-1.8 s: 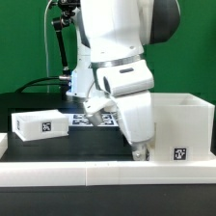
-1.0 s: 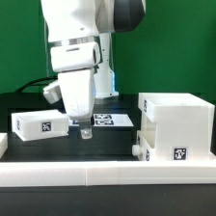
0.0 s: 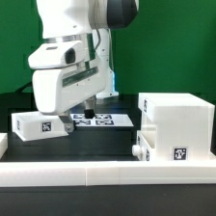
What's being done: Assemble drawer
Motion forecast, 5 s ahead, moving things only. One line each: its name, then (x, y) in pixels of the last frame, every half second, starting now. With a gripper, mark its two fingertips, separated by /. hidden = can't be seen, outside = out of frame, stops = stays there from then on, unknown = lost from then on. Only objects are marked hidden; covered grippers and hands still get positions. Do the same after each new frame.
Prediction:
small white drawer with knob: (40, 125) (40, 125) (40, 125) (40, 125) (40, 125) (40, 125) (41, 125) (41, 125) (43, 125) (53, 124) (63, 122)
gripper: (73, 131)/(88, 120) (63, 121)/(87, 113) (59, 122)/(86, 114) (53, 112)/(79, 107) (53, 113)/(78, 107) (47, 114)/(72, 110) (44, 126)/(68, 122) (46, 127)/(66, 124) (57, 125)/(58, 125) (66, 121)/(68, 121) (81, 117)/(83, 116)

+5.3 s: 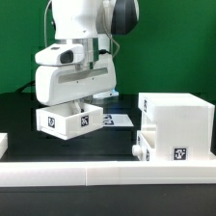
small white drawer with knob: (70, 121) (77, 120) (83, 119) (89, 119) (99, 118) (112, 122) (116, 123) (116, 124) (119, 125) (122, 126) (122, 127)
gripper: (81, 118)/(82, 117) (76, 117)/(76, 116) (74, 118)/(74, 117) (83, 116)/(83, 115) (85, 116)/(85, 116) (98, 119)/(98, 119) (102, 120)/(101, 120) (101, 122)/(101, 121) (103, 123)/(103, 123) (108, 123)/(107, 123) (107, 124)/(107, 123)

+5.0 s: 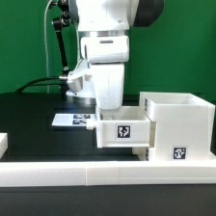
small white drawer with knob: (122, 127) (120, 129) (120, 130) (121, 126) (121, 128) (122, 129) (125, 129) (129, 129) (135, 128) (137, 129) (137, 129)
gripper: (107, 124)/(107, 123) (106, 126)/(106, 125) (106, 125)/(106, 125) (107, 122)/(106, 121) (106, 125)/(106, 124) (108, 125)/(108, 125) (111, 126)/(111, 125) (113, 126)/(113, 125) (119, 126)/(118, 125) (121, 128)/(118, 123) (125, 117)/(119, 108)

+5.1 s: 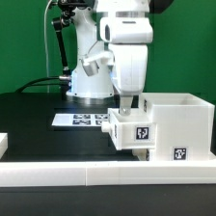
small white drawer with knob: (137, 129) (137, 129) (137, 129) (137, 129) (137, 129) (140, 129) (144, 128) (148, 128) (159, 128) (160, 128) (163, 129)
gripper: (123, 112)/(117, 103) (102, 114)/(98, 105) (84, 125)/(81, 114) (91, 134)/(88, 121) (96, 133)/(93, 120) (107, 131)/(105, 118) (119, 129)/(114, 117) (124, 129)/(117, 117) (131, 131)/(122, 119) (132, 131)/(125, 119) (134, 131)/(127, 118)

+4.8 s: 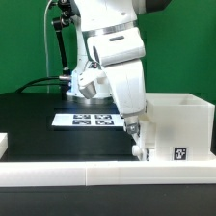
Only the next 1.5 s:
small white drawer with knob: (161, 129) (166, 129) (172, 129) (171, 129)
gripper: (132, 132)/(125, 119) (137, 134)/(129, 121) (141, 133)/(133, 120) (104, 125)/(101, 113)

